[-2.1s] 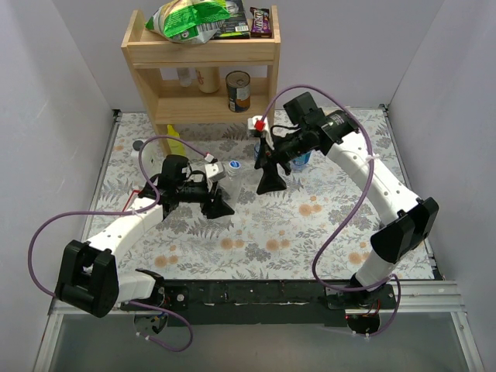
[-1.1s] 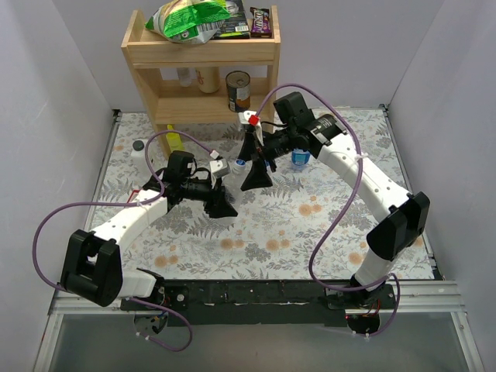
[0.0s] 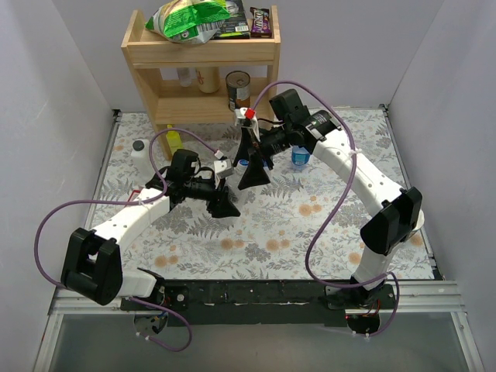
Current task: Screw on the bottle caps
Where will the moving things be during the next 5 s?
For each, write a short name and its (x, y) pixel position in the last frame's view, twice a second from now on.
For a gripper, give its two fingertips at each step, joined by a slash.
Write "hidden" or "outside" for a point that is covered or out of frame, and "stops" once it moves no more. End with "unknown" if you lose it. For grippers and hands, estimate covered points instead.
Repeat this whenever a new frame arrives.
clear unlabeled bottle with blue cap: (234, 187) (233, 182) (236, 187) (235, 184) (233, 180) (233, 181) (236, 186) (237, 186) (238, 182) (242, 182) (243, 196)
robot's left gripper: (238, 202)/(241, 213) (236, 198)/(239, 208) (239, 205)/(241, 215) (239, 203)/(242, 212) (234, 195)/(238, 204) (230, 189)/(232, 202) (230, 193)/(231, 206) (230, 191)/(231, 205) (231, 189)/(232, 203) (221, 173)/(228, 187) (237, 198)/(239, 212)
robot's right gripper: (238, 186)/(234, 165) (248, 192)/(246, 168) (244, 177)/(245, 152) (241, 185)/(238, 160) (253, 193)/(252, 167) (260, 171)/(256, 145) (251, 190)/(241, 167) (252, 187)/(244, 167) (251, 179)/(248, 169) (250, 159)/(253, 150) (267, 185)/(261, 162)

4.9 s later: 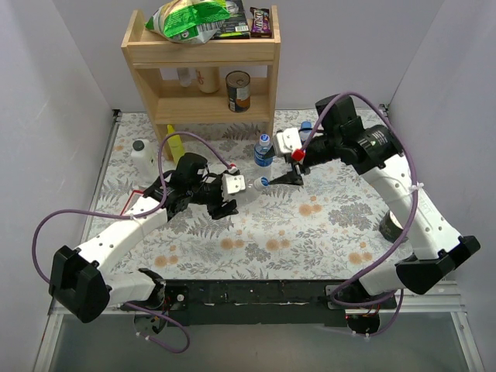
clear unlabeled bottle with blue cap: (243, 196) (245, 197) (246, 194) (245, 188) (247, 188) (276, 191) (292, 192) stops
robot's left gripper: (236, 196)/(238, 211) (239, 198)/(240, 213) (240, 197)/(242, 212) (239, 189)/(242, 204) (234, 177)/(245, 198) (237, 183)/(248, 209) (237, 184)/(248, 210) (237, 186)/(248, 212) (237, 186)/(248, 212) (237, 187)/(248, 212) (228, 173)/(248, 192)
robot's right gripper: (268, 181)/(263, 158) (268, 193)/(261, 177) (264, 189)/(259, 175) (260, 180)/(258, 170) (252, 167)/(253, 158) (285, 174)/(286, 166) (292, 174)/(294, 166) (291, 177)/(293, 170) (291, 179)/(293, 166) (289, 181)/(294, 159) (288, 138)/(307, 119)

